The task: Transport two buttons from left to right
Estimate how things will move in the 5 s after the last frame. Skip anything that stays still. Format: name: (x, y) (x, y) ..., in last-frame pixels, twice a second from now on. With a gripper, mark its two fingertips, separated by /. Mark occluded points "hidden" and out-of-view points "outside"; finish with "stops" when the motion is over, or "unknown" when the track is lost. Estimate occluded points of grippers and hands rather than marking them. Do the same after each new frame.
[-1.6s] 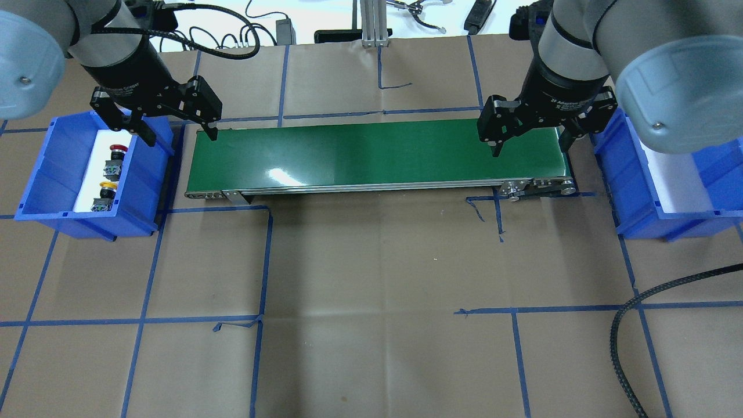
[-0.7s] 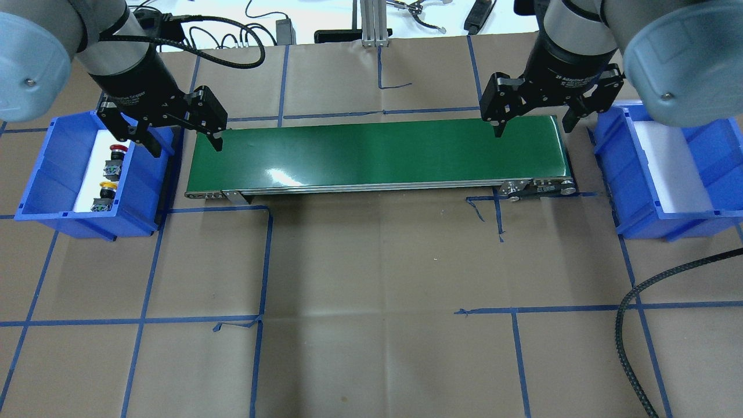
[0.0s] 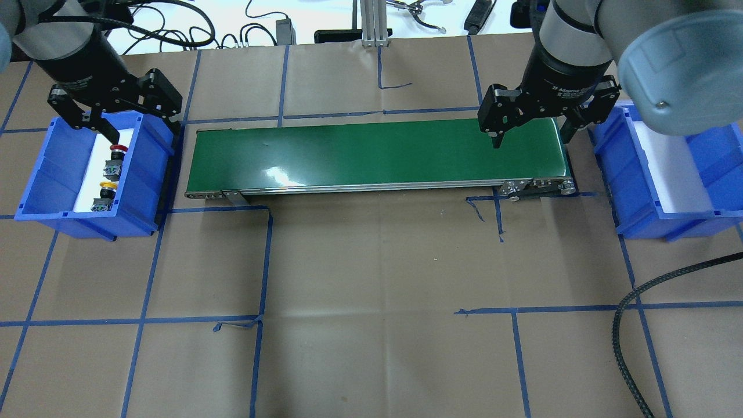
yellow-capped push button: (104, 196) (104, 196) (104, 196) (104, 196) (104, 196) (104, 196) (103, 196) (102, 196) (80, 179) (33, 142) (90, 128)
robot's left gripper: (120, 140)/(175, 131) (51, 148)/(103, 140) (15, 158)/(61, 154) (27, 163)/(71, 159) (59, 183)/(100, 180) (83, 200)/(121, 198) (91, 205)/(126, 203) (97, 203)/(118, 201) (72, 182)/(89, 180) (29, 148)/(48, 146) (80, 128)/(100, 125)

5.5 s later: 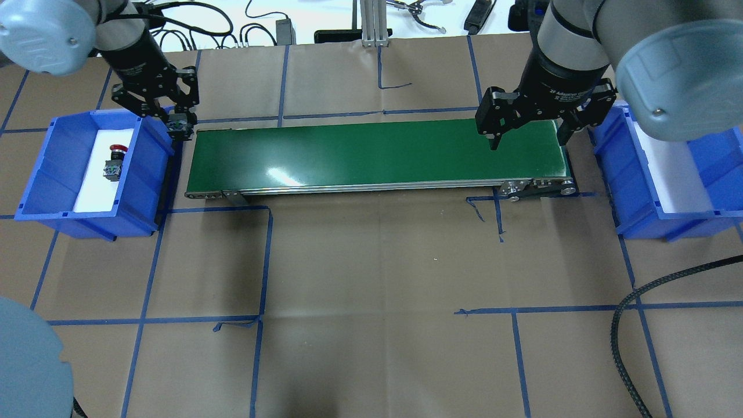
yellow-capped push button: (178, 121) (230, 137) (249, 151) (259, 155) (274, 154) (286, 154) (297, 153) (307, 153) (317, 152) (326, 152) (336, 151)
robot's left gripper: (173, 126)/(193, 121) (232, 141)/(251, 136) (243, 158)/(261, 152) (225, 146)/(264, 133) (197, 116)/(244, 103) (162, 92)/(213, 80) (109, 94)/(159, 85) (46, 112)/(93, 105) (40, 127)/(85, 120) (58, 147)/(100, 141) (82, 160)/(121, 156)

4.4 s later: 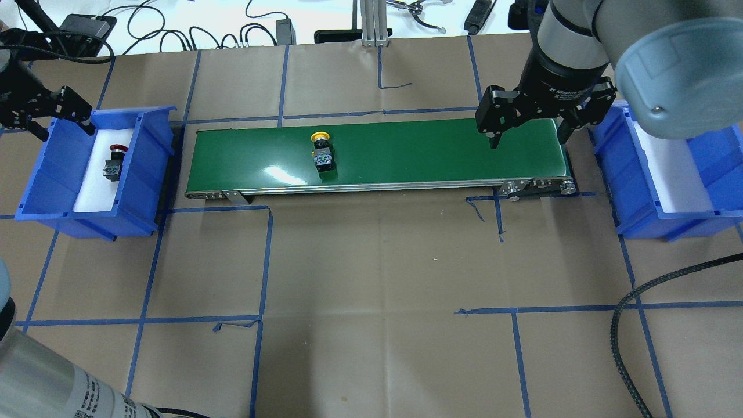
yellow-capped push button: (323, 152) (333, 152) (343, 151) (354, 150) (364, 150) (374, 149) (384, 149) (394, 148) (404, 148) (414, 147) (424, 147)
red-capped push button: (114, 163) (114, 163) (114, 163) (113, 162) (110, 159) (88, 148) (54, 134) (96, 127) (145, 121) (190, 123) (217, 140)
robot's left gripper: (50, 140)/(93, 134) (76, 157)/(116, 152) (91, 166)/(129, 161) (98, 169)/(131, 164) (108, 168)/(124, 166) (83, 152)/(101, 150) (45, 140)/(66, 138) (75, 125)/(97, 123) (148, 120)/(169, 117) (187, 129)/(208, 125) (215, 149)/(234, 145)
robot's right gripper: (494, 142)/(557, 139) (494, 142)/(557, 139) (494, 142)/(557, 139) (495, 140)/(558, 137) (495, 139)/(557, 136) (494, 139)/(557, 137) (494, 142)/(556, 139) (485, 140)/(543, 137) (473, 127)/(526, 125) (465, 121)/(514, 120) (464, 125)/(512, 123)

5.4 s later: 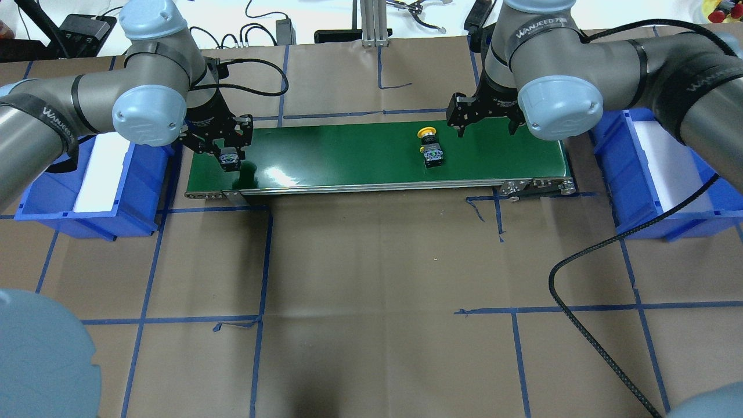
yellow-capped push button: (431, 146) (441, 146) (452, 146) (462, 146) (474, 145) (498, 134) (566, 128) (644, 125) (705, 128) (684, 154) (676, 173)
red-capped push button: (229, 152) (243, 161) (253, 161) (264, 160) (275, 160) (286, 159) (297, 158) (308, 157) (319, 157) (329, 155) (340, 155)
robot's left gripper: (223, 159)/(242, 155) (212, 149)/(252, 142) (196, 140)/(241, 132) (169, 137)/(221, 133) (149, 140)/(207, 136) (147, 137)/(205, 133) (145, 135)/(204, 128) stops
robot's right gripper: (462, 131)/(509, 130) (459, 125)/(506, 125) (455, 125)/(500, 125) (453, 136)/(496, 136) (453, 147)/(493, 147) (478, 139)/(498, 138) (552, 109)/(576, 110) (673, 105)/(699, 105) (684, 125)/(706, 124) (665, 156)/(686, 155) (653, 179)/(673, 179)

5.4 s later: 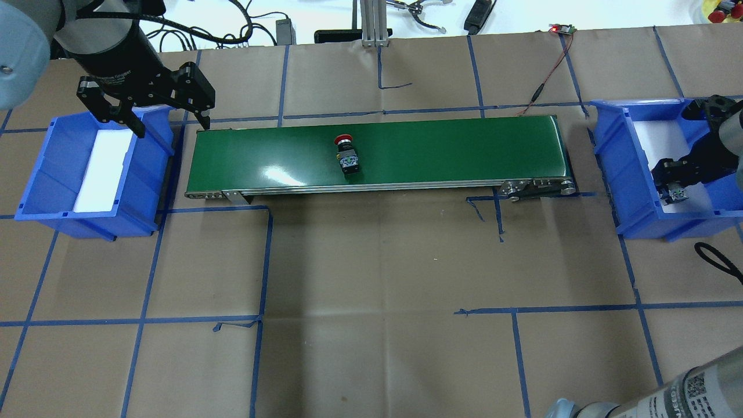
red-capped push button: (347, 154) (358, 153) (368, 152) (379, 152) (390, 152) (401, 151) (411, 151) (421, 151) (433, 150) (445, 150) (456, 149)
robot's left gripper: (146, 133)/(205, 124) (146, 132)/(205, 124) (146, 132)/(205, 124) (146, 132)/(205, 124) (146, 132)/(205, 124) (146, 132)/(205, 124) (151, 133)/(209, 125) (160, 138)/(217, 130) (156, 137)/(213, 132) stops
robot's right gripper: (654, 186)/(673, 187) (653, 187)/(680, 187) (661, 170)/(705, 170) (683, 138)/(734, 138) (661, 106)/(718, 110) (603, 89)/(663, 91) (565, 88)/(625, 85) (561, 84)/(621, 81) (549, 88)/(606, 87) (516, 99)/(570, 98) (488, 112)/(536, 109)

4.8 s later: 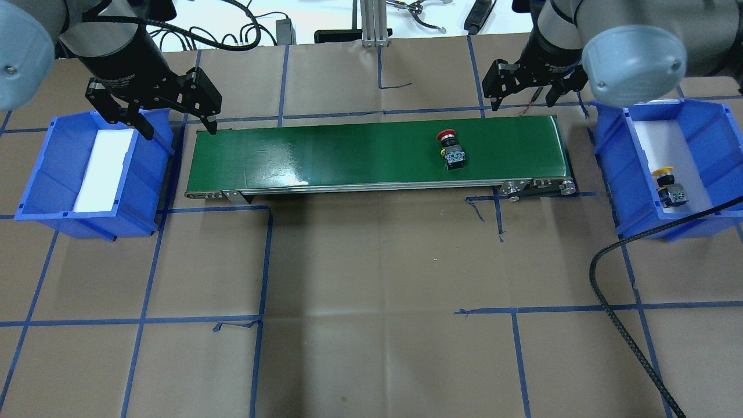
red-capped push button: (452, 150) (463, 149) (474, 148) (487, 147) (507, 140) (526, 133) (554, 125) (617, 113) (679, 101) (669, 120) (660, 132)
robot's right gripper: (496, 105)/(547, 103) (481, 119)/(527, 117) (475, 129)/(518, 129) (473, 137)/(515, 137) (476, 146)/(512, 146) (494, 154)/(514, 153) (541, 122)/(563, 121) (644, 87)/(667, 85) (670, 99)/(692, 96) (652, 122)/(671, 120) (640, 140)/(659, 139)

